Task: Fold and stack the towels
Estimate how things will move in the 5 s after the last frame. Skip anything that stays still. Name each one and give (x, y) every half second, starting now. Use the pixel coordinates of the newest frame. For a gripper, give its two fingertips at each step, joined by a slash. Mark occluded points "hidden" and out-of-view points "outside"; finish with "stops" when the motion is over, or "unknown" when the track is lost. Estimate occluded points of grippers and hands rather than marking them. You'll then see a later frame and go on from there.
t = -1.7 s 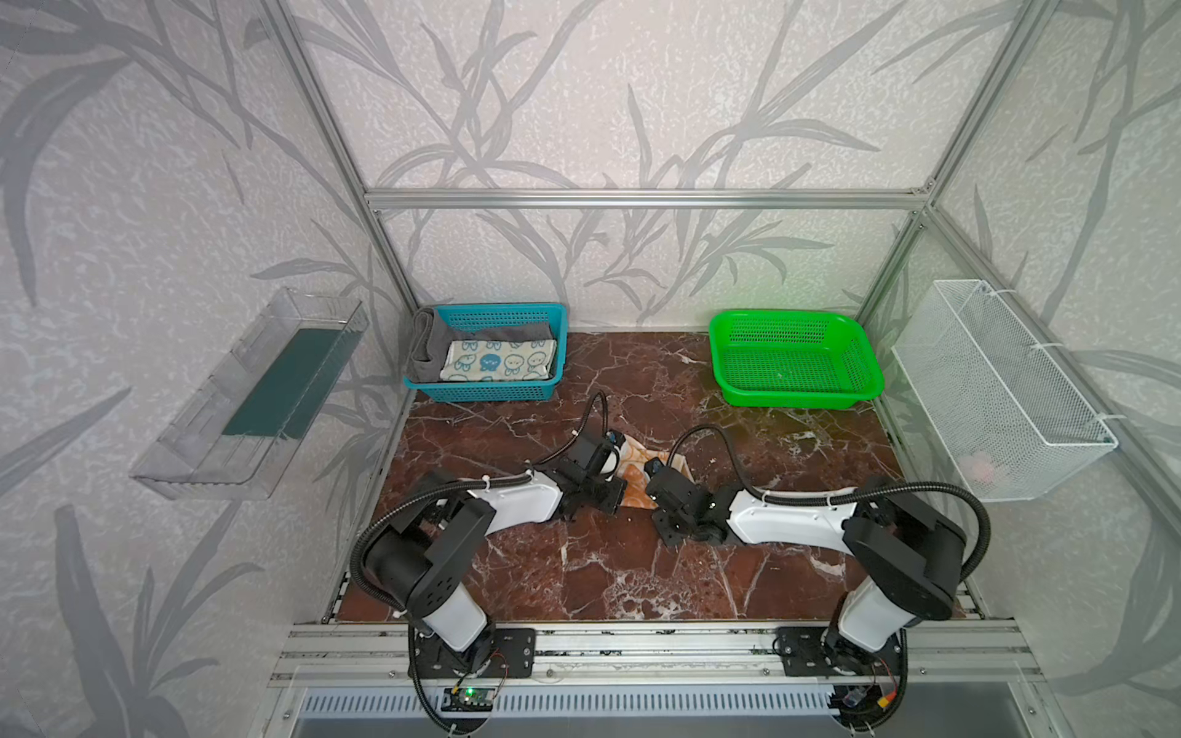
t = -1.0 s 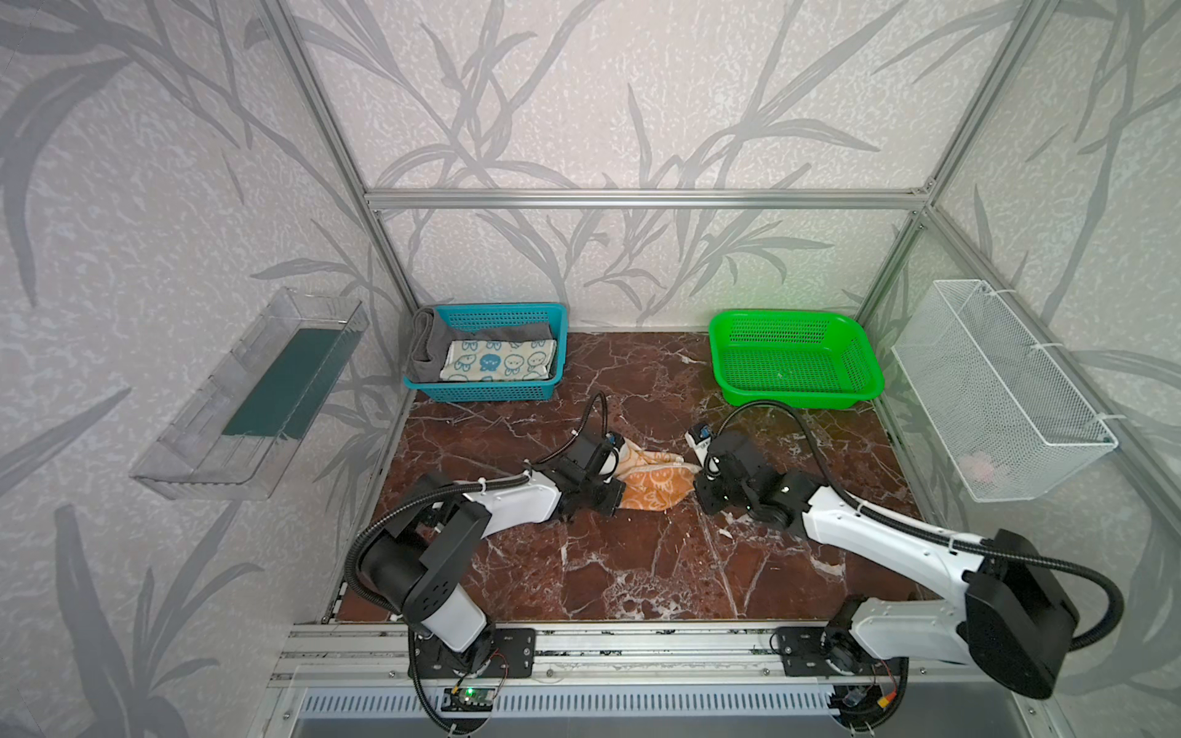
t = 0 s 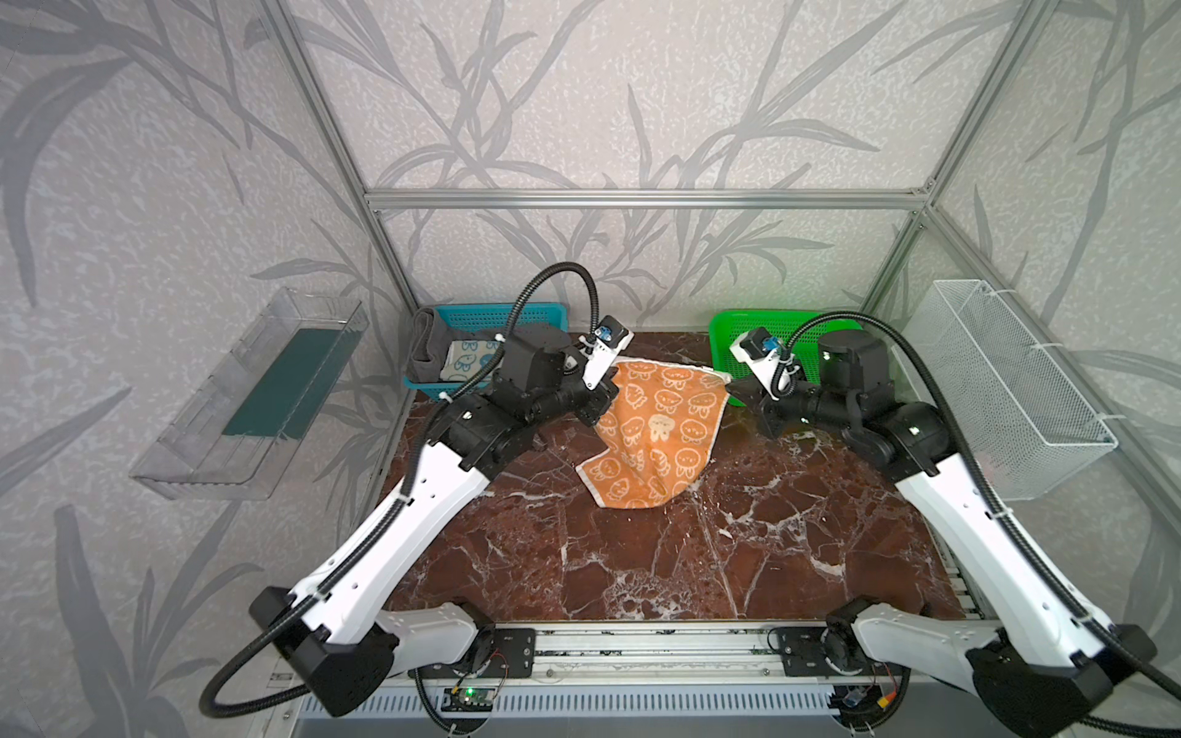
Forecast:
orange patterned towel: (657, 430) (662, 466) (655, 492) (638, 490) (634, 472) (632, 463) (631, 464) (630, 479) (630, 494) stops
robot's left gripper: (617, 371)/(617, 372) (593, 395)/(594, 396) (600, 402)/(601, 403) (600, 392)/(600, 393) (600, 384)/(600, 384) (594, 365)/(594, 366) (592, 363)/(592, 364) (585, 407)/(586, 408) (586, 448)/(587, 449) (586, 471)/(587, 472) (584, 481)/(584, 482)
robot's right gripper: (727, 388)/(728, 387) (787, 422)/(788, 420) (752, 408)/(753, 406) (708, 394)/(709, 393) (700, 397)/(701, 396) (699, 371)/(700, 370) (692, 369)/(692, 368) (690, 414)/(690, 413) (695, 461)/(696, 460) (695, 493)/(696, 492) (694, 513)/(695, 512)

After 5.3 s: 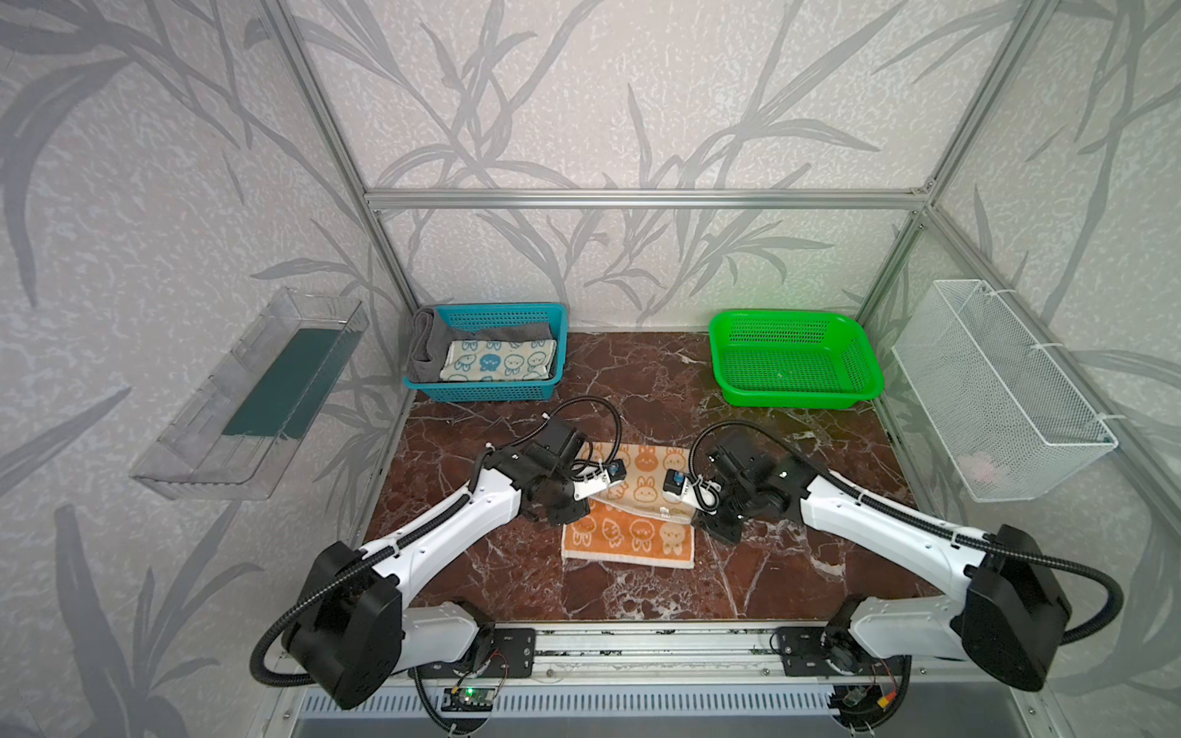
robot's left gripper: (583, 501)/(583, 503) (582, 516)/(584, 524) (567, 517)/(572, 535) (554, 483)/(566, 507) (567, 461)/(590, 473) (566, 444)/(597, 451) (561, 432)/(591, 430) (551, 447)/(579, 440) (563, 443)/(583, 437) (573, 441)/(580, 439) (578, 437)/(579, 436)
robot's right gripper: (694, 526)/(695, 524) (690, 558)/(691, 551) (693, 567)/(694, 552) (682, 535)/(687, 527) (679, 534)/(680, 534) (683, 511)/(683, 510) (683, 454)/(697, 450) (670, 434)/(687, 436) (674, 436)/(691, 439) (677, 435)/(681, 436) (675, 427)/(676, 428)

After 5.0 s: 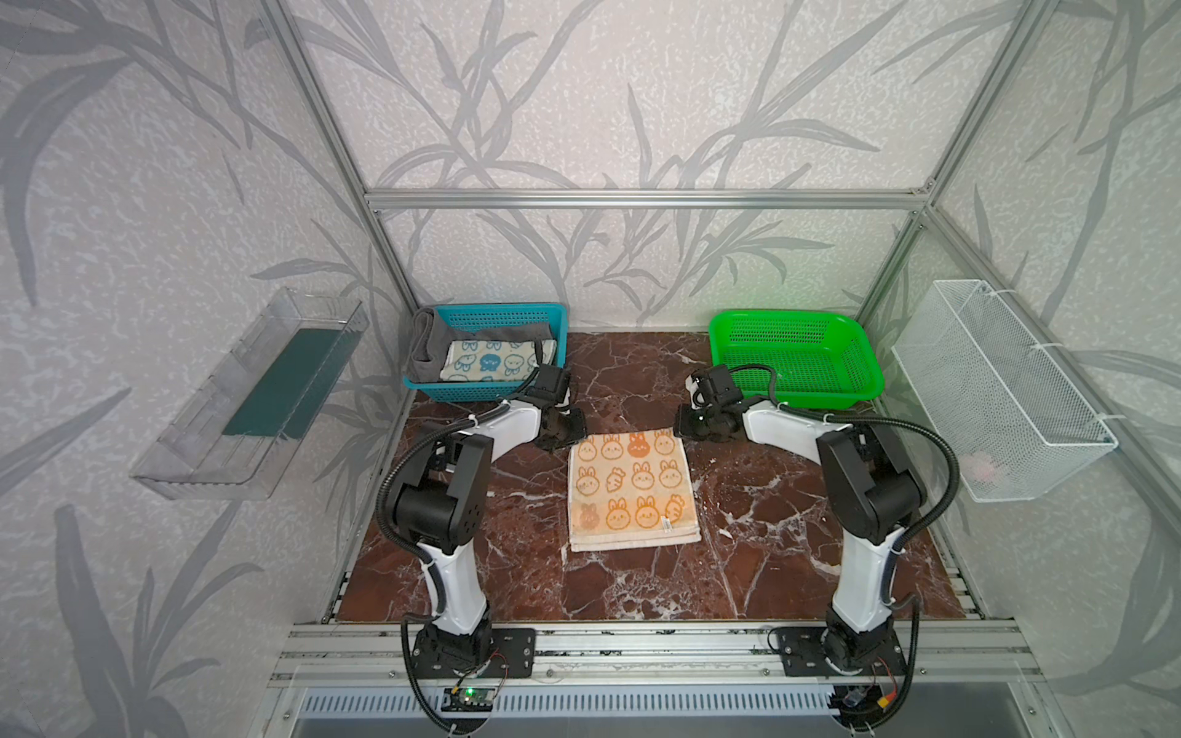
orange patterned towel: (633, 491) (633, 495) (633, 499) (635, 505) (635, 507) (635, 507) (635, 507) (637, 507) (648, 500) (648, 500) (626, 463)
robot's left gripper: (578, 437)/(579, 436) (583, 433)/(584, 433) (579, 476)/(580, 476) (581, 503)/(583, 503) (564, 504)/(586, 502) (533, 473)/(569, 459) (504, 481)/(540, 455) (530, 506)/(561, 477) (567, 509)/(593, 481) (594, 498)/(603, 486) (607, 434)/(609, 434)
robot's right gripper: (675, 427)/(676, 428) (683, 431)/(684, 431) (690, 481)/(690, 481) (694, 511)/(695, 510) (695, 510)/(708, 503) (644, 539)/(650, 505) (620, 540)/(621, 510) (621, 522)/(621, 519) (631, 503)/(631, 500) (629, 503)/(630, 500) (630, 525)/(645, 480)

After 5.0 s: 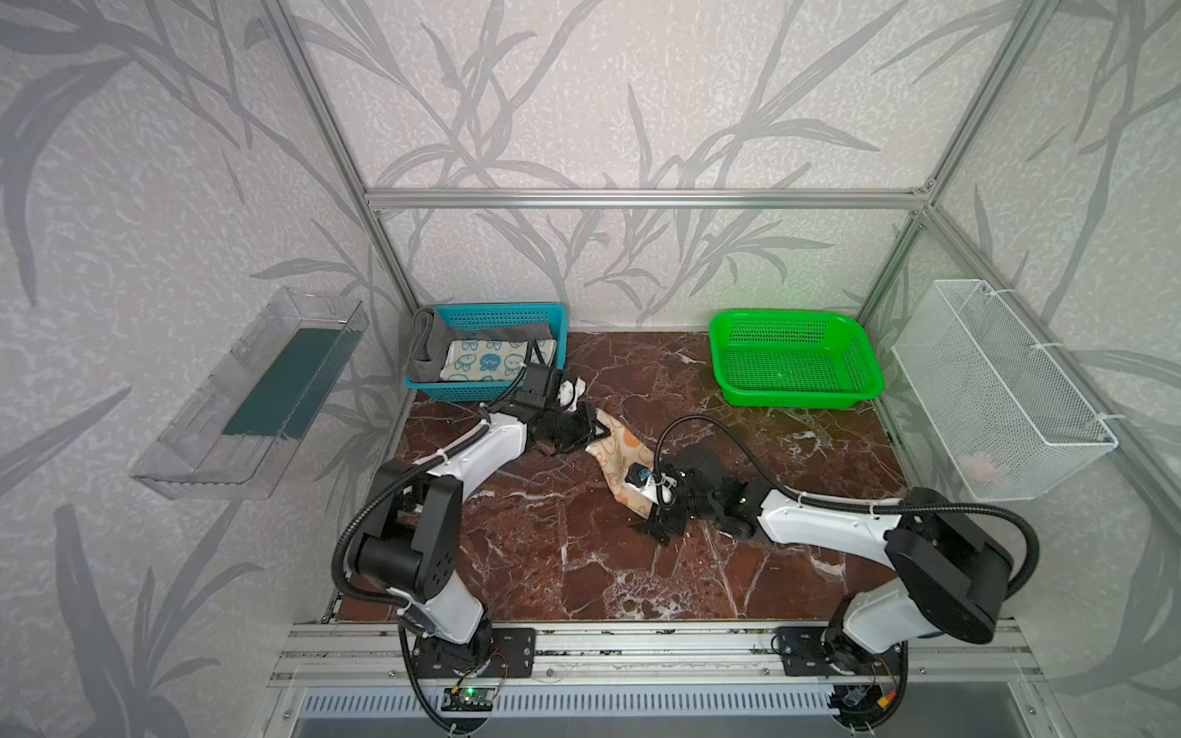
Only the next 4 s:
orange patterned towel: (626, 463) (617, 405) (564, 367) (532, 352) (503, 360) stops
robot's left gripper: (607, 434)/(609, 434) (609, 360)/(610, 360) (531, 339)/(532, 339) (483, 336)/(485, 336) (464, 351)/(466, 352) (453, 351)/(462, 352) (439, 334)/(485, 330) (455, 435)/(504, 425) (455, 447)/(501, 437)
robot's right gripper: (630, 525)/(645, 480) (645, 515)/(669, 474) (648, 510)/(676, 470) (648, 510)/(676, 471) (649, 512)/(676, 472) (649, 513)/(676, 473) (670, 485)/(703, 449) (751, 450)/(798, 440) (777, 449)/(823, 450)

